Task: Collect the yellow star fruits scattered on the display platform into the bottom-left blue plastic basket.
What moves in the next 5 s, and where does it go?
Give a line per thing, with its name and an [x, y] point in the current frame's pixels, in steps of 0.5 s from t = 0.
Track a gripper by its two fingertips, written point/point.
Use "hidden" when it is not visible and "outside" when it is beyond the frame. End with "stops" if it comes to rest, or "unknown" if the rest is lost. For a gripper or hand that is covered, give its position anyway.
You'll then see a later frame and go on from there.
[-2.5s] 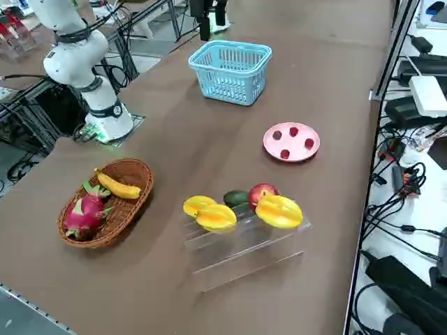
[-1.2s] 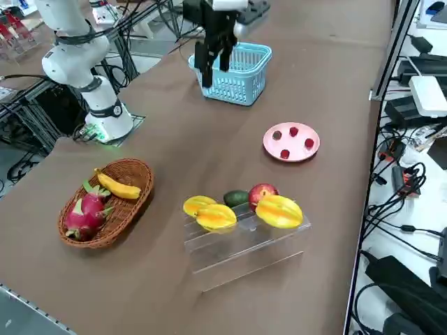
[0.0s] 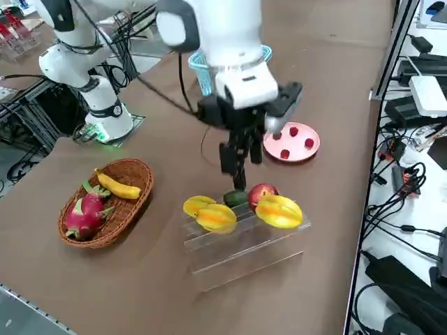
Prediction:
large yellow star fruit: [279, 211] [279, 211] [279, 211] [279, 211] [279, 212] [280, 213] [281, 214] [281, 214] [277, 210] [268, 179] [256, 132]
gripper: [239, 187]/[256, 163] [234, 216]/[252, 189] [254, 215]/[269, 187] [259, 221]/[274, 192] [264, 220]/[278, 192] [266, 218]/[276, 198] [271, 213]/[275, 205] [273, 211]/[275, 206] [267, 207]/[270, 202] [256, 185]/[258, 181] [261, 102]/[264, 99]

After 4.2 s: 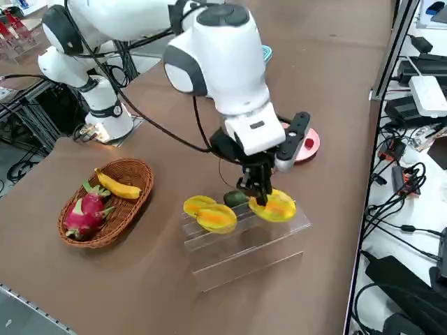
large yellow star fruit: [272, 205] [263, 152] [249, 111] [234, 70] [224, 44] [229, 63] [233, 81] [235, 86] stops
gripper: [263, 200]/[265, 195] [256, 146]/[259, 142] [255, 73]/[258, 71] [221, 39]/[223, 37] [219, 34]/[221, 33] [214, 48]/[217, 46] [217, 45]/[232, 36] [219, 49]/[239, 40] [190, 109]/[211, 93] [171, 175]/[192, 153] [184, 209]/[199, 184]

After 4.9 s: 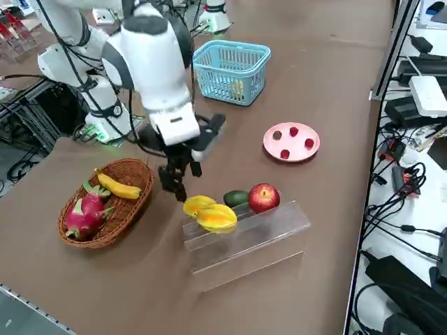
medium yellow star fruit: [217, 218] [217, 218] [217, 218] [217, 218] [217, 218] [217, 218] [217, 214] [214, 206] [212, 160] [210, 101] [211, 57]
gripper: [182, 201]/[198, 177] [193, 220]/[207, 193] [206, 221]/[220, 193] [209, 224]/[222, 196] [211, 224]/[223, 198] [215, 221]/[222, 206] [218, 216]/[221, 211] [218, 209]/[220, 204] [205, 163]/[208, 158] [213, 91]/[217, 88] [208, 48]/[212, 47]

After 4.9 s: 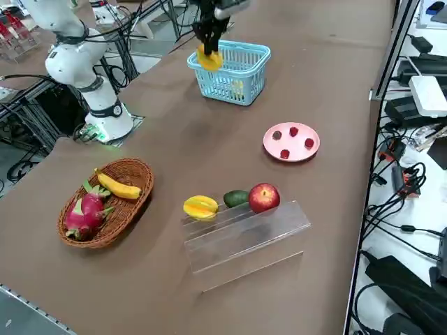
medium yellow star fruit: [209, 57] [216, 55] [223, 53] [222, 68] [222, 79] stops
gripper: [209, 54]/[213, 53] [215, 41]/[218, 39] [221, 50]/[225, 48] [215, 49]/[232, 44] [214, 38]/[235, 31] [194, 74]/[216, 62] [177, 143]/[195, 123] [169, 196]/[184, 173] [173, 210]/[188, 187] [179, 211]/[193, 188] [183, 209]/[197, 186]

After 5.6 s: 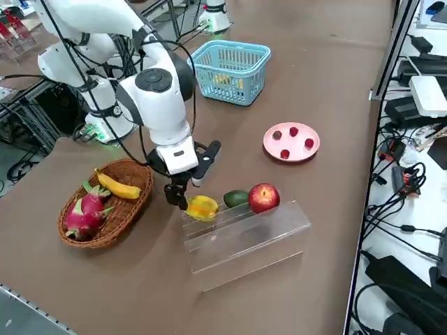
small yellow star fruit: [200, 208] [200, 208] [200, 208] [200, 208] [200, 208] [200, 208] [200, 209] [199, 184] [197, 151] [198, 117] [209, 84]
gripper: [183, 208]/[197, 185] [181, 214]/[196, 191] [179, 218]/[194, 196] [183, 217]/[198, 195] [184, 218]/[200, 195] [187, 220]/[201, 199] [196, 210]/[200, 204] [196, 209]/[199, 203] [189, 178]/[193, 173] [195, 105]/[199, 101] [215, 46]/[219, 44]

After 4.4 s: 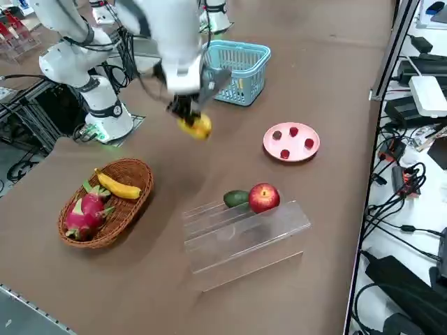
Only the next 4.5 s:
small yellow star fruit: [195, 126] [206, 92] [218, 59] [222, 65] [223, 81] stops
gripper: [191, 124]/[195, 120] [212, 56]/[216, 54] [218, 42]/[222, 41] [213, 51]/[221, 48] [216, 40]/[235, 33] [214, 31]/[235, 21] [196, 45]/[216, 33] [186, 43]/[206, 31] [187, 32]/[207, 19] [192, 28]/[210, 14]

